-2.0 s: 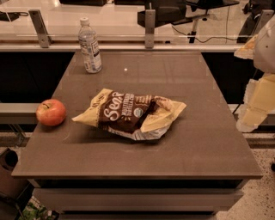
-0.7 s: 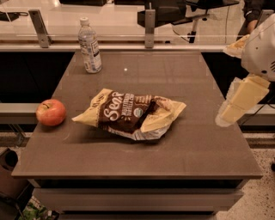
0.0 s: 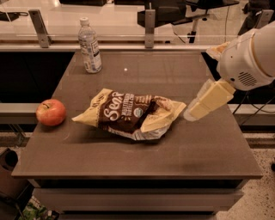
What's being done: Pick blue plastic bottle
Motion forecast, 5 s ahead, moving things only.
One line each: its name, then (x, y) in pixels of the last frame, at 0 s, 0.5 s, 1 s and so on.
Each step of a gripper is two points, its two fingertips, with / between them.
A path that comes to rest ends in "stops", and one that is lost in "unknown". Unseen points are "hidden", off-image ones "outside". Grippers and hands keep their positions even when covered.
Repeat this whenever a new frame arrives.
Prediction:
robot gripper: (187, 116)/(208, 51) (169, 104)/(197, 43) (151, 95)/(181, 37) (138, 89)/(169, 33) (137, 87)/(168, 32) (131, 82)/(165, 32) (123, 77)/(162, 32) (114, 71)/(155, 32) (104, 66)/(145, 34) (98, 64)/(138, 37) (95, 61)/(133, 36)

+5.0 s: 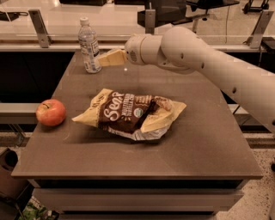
clear plastic water bottle: (90, 47) (90, 47) (90, 47) (90, 47) (90, 47) (89, 47) (88, 47) (87, 47) (85, 47) (86, 41) (87, 34)
robot gripper: (95, 61)/(133, 36) (92, 57)/(128, 31) (89, 53)/(123, 27) (85, 50)/(117, 24) (80, 49)/(107, 27) (76, 48)/(99, 30) (76, 45)/(92, 34) (76, 45)/(91, 34) (74, 45)/(89, 34) (74, 39)/(90, 27) (74, 34)/(90, 21)

